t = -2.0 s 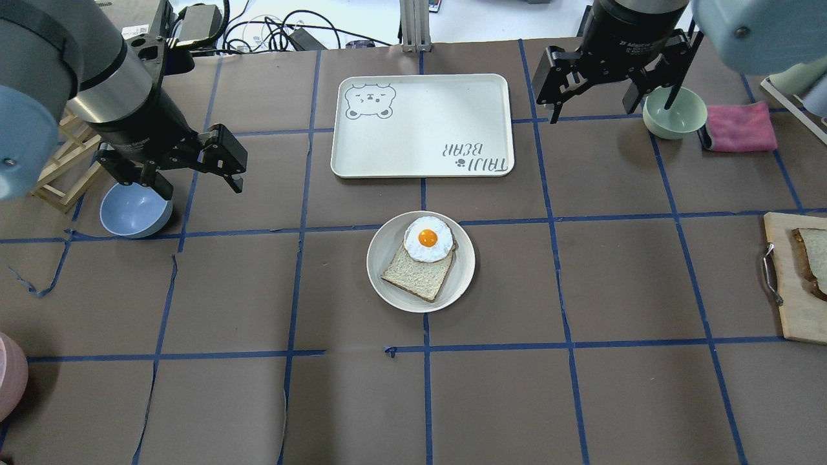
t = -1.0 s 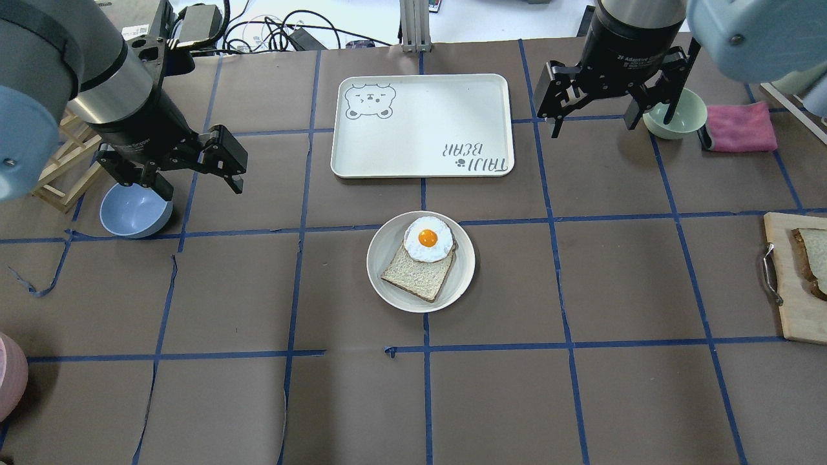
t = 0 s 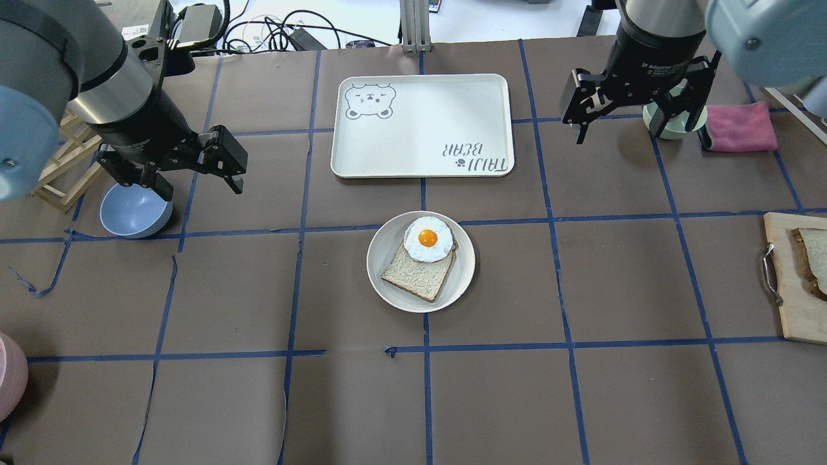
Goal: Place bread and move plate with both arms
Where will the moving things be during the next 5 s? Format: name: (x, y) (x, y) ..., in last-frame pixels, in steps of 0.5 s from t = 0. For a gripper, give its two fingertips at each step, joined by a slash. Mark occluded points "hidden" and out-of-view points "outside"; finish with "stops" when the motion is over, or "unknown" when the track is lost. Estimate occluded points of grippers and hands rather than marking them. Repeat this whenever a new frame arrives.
bread slice with dark crust: (822, 260) (822, 260) (822, 260) (822, 260) (822, 260) (822, 260) (822, 260) (823, 261) (826, 265) (821, 260) (787, 236)
robot's right gripper: (579, 139)/(650, 133) (586, 143)/(655, 138) (620, 144)/(686, 139) (736, 180)/(806, 179) (776, 233)/(825, 233) (793, 254)/(826, 254) (803, 261)/outside (802, 265)/(825, 265) (813, 268)/(814, 268) (823, 252)/(824, 252) (778, 220)/(780, 220)

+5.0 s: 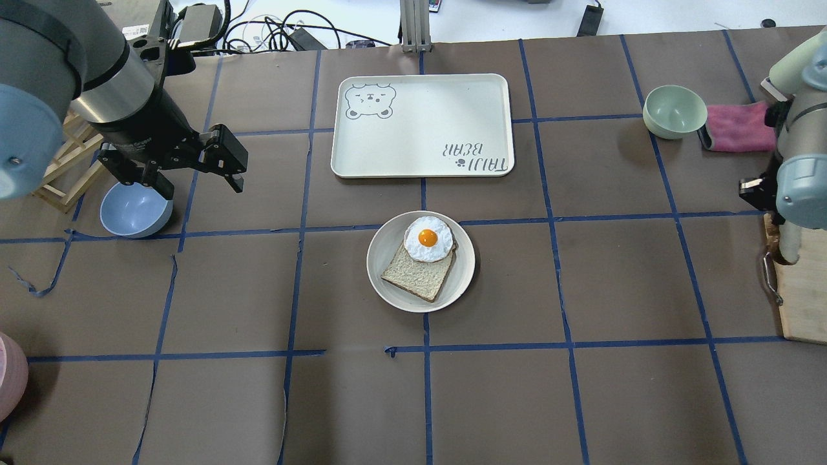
bread slice with dark crust: (787, 236) (642, 217) (482, 254) (448, 259) (440, 260) (436, 256) (433, 249) stops
robot's left gripper: (175, 195)/(239, 188) (175, 195)/(239, 188) (174, 195)/(238, 188) (175, 196)/(239, 188) (175, 196)/(239, 188) (175, 196)/(239, 189) (175, 195)/(239, 188) (175, 195)/(239, 188) (179, 196)/(241, 189) (196, 191)/(256, 181) (259, 198)/(308, 182)
robot's right gripper: (778, 220)/(780, 220) (621, 193)/(622, 193) (466, 234)/(467, 234) (426, 244)/(427, 245) (419, 244)/(420, 244) (412, 236)/(422, 241) (402, 200)/(449, 219) (483, 141)/(543, 144) (540, 112)/(607, 101) (545, 97)/(610, 82) (539, 89)/(606, 76)

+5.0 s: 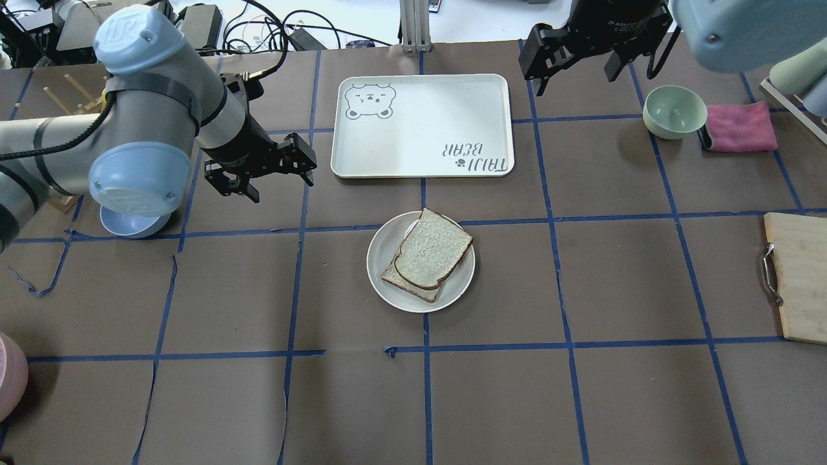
bread slice with dark crust: (433, 249) (433, 249) (433, 249) (433, 249) (434, 246) (436, 241) (439, 221) (435, 182) (424, 125) (426, 114) (426, 112)
round white plate: (421, 261) (421, 261) (421, 261) (421, 261) (423, 258) (425, 254) (427, 234) (423, 198) (413, 142) (417, 129) (419, 126)
square bread slice: (419, 269) (419, 269) (419, 269) (419, 269) (420, 266) (422, 262) (424, 242) (421, 206) (412, 149) (415, 136) (417, 132)
robot's left gripper: (259, 198)/(308, 182) (305, 219)/(350, 206) (330, 242)/(374, 233) (353, 254)/(385, 250) (360, 263)/(381, 262) (374, 257)/(376, 256) (373, 238)/(375, 237) (371, 207)/(372, 207) (364, 151)/(366, 151) (369, 131)/(371, 131) (372, 138)/(375, 137)
robot's right gripper: (539, 89)/(606, 76) (534, 94)/(601, 82) (534, 93)/(601, 83) (547, 88)/(615, 81) (552, 96)/(620, 94) stops

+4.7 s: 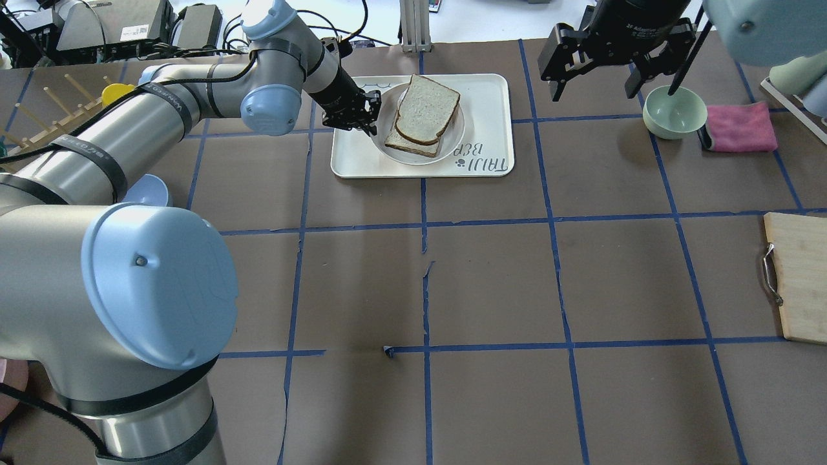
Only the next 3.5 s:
robot's left gripper: (371, 133)/(373, 132) (372, 139)/(375, 138) (344, 136)/(377, 122) (283, 129)/(328, 113) (220, 141)/(278, 128) (192, 176)/(255, 169) (189, 186)/(253, 180) (185, 188)/(250, 183)

